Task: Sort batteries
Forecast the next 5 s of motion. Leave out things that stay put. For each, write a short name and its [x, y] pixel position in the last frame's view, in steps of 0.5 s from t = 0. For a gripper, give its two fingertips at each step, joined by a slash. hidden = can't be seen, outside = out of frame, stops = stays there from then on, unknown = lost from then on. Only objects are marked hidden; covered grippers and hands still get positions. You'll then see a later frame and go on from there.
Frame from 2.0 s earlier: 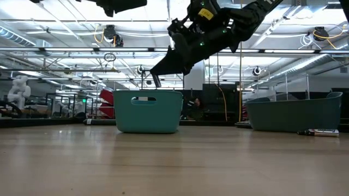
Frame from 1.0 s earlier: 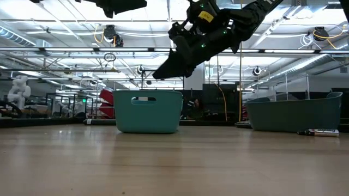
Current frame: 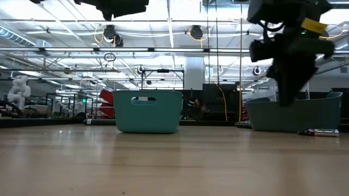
robot's right gripper: [284, 106]/[281, 106] [328, 124]/[314, 123] [337, 127]/[321, 126] [329, 137]/[315, 135] [330, 121]/[318, 120] [312, 125]/[302, 120] [330, 126]/[309, 122] [345, 136]/[316, 131] [333, 136]/[316, 133] [337, 136]/[321, 133] [347, 135]/[329, 131]

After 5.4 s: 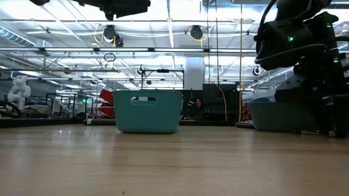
silver and black battery: [330, 133] [266, 118] [204, 103] [172, 75] hidden hidden hidden hidden hidden hidden hidden
silver and black battery: [306, 132] [306, 132] [306, 132] [306, 132] [306, 132] [306, 132] [306, 132] [306, 132] [306, 132] [309, 132] [314, 132]
robot's left gripper: [148, 9]/[151, 3] [148, 9]/[151, 3] [153, 12]/[155, 4] [166, 26]/[169, 18] [167, 23]/[168, 14] [168, 29]/[170, 22] [169, 32]/[172, 24] stops
robot's right gripper: [345, 143]/[333, 141] [307, 130]/[305, 129] [197, 97]/[196, 97] [164, 64]/[164, 65] [167, 64]/[167, 65] [222, 69]/[220, 71] [292, 109]/[282, 109] [328, 122]/[297, 121] [322, 123]/[291, 122] [322, 126]/[291, 127] [331, 133]/[299, 134]

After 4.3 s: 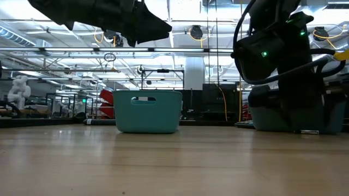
silver and black battery: [306, 132] [312, 132] [317, 132] [322, 132] [321, 132] [310, 132] [303, 132] [296, 131] [295, 132] [277, 129] [215, 107]
robot's left gripper: [169, 35]/[172, 28] [170, 34]/[172, 27] [170, 33]/[172, 27] [170, 32]/[172, 26] [169, 28]/[171, 20] [169, 25]/[171, 18] [169, 24]/[171, 17] [169, 21]/[170, 13] [167, 22]/[168, 14] [166, 24]/[168, 17] [166, 25]/[168, 18]
robot's right gripper: [325, 125]/[293, 126] [330, 130]/[298, 132] [332, 134]/[299, 134] [343, 133]/[309, 133] [339, 138]/[311, 137] [323, 138]/[303, 137] [281, 125]/[264, 122] [299, 125]/[279, 124] [316, 138]/[295, 137] [296, 136]/[295, 136] [223, 112]/[223, 112]

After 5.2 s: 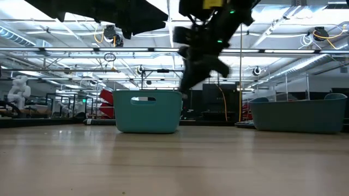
robot's left gripper: [166, 25]/[168, 17] [158, 5]/outside [155, 13]/[156, 5] [156, 12]/[157, 4] [156, 12]/[157, 3] [156, 12]/[157, 3] [156, 12]/[157, 4] [156, 13]/[157, 2] [176, 8]/outside [181, 5]/outside outside
robot's right gripper: [181, 91]/[181, 91] [162, 77]/[162, 77] [226, 66]/[225, 68] [270, 88]/[268, 85] [291, 118]/[289, 116] [270, 113]/[269, 115] [262, 83]/[258, 84] [275, 52]/[265, 57] outside/[327, 52] outside outside/[329, 94]

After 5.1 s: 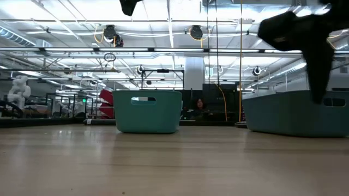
metal-ended battery: hidden hidden hidden hidden hidden hidden hidden hidden [341, 146] [313, 143] [256, 135]
robot's right gripper: outside/[322, 101] outside/[331, 107] outside/[317, 107] outside/[322, 112] outside/[323, 112] outside/[324, 113] outside/[325, 122] outside/[325, 136] outside/[300, 145] [316, 148]/[299, 145] [263, 143]/[260, 142]

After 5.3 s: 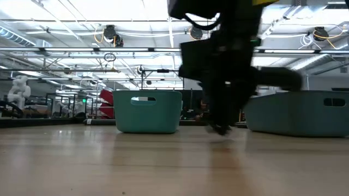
metal-ended battery: [219, 130] [177, 71] hidden hidden hidden hidden hidden hidden hidden hidden hidden
robot's left gripper: outside outside [146, 15]/[148, 6] [145, 15]/[148, 4] [142, 24]/[147, 12] [144, 29]/[149, 16] [147, 24]/[152, 14] [147, 25]/[152, 16] [148, 24]/[152, 14] [146, 23]/[150, 12] [146, 23]/[150, 12]
robot's right gripper: [220, 130]/[218, 129] [175, 72]/[175, 71] [153, 75]/[152, 74] [154, 76]/[154, 75] [181, 70]/[177, 67] [235, 66]/[228, 63] [326, 68]/[304, 71] outside outside outside outside

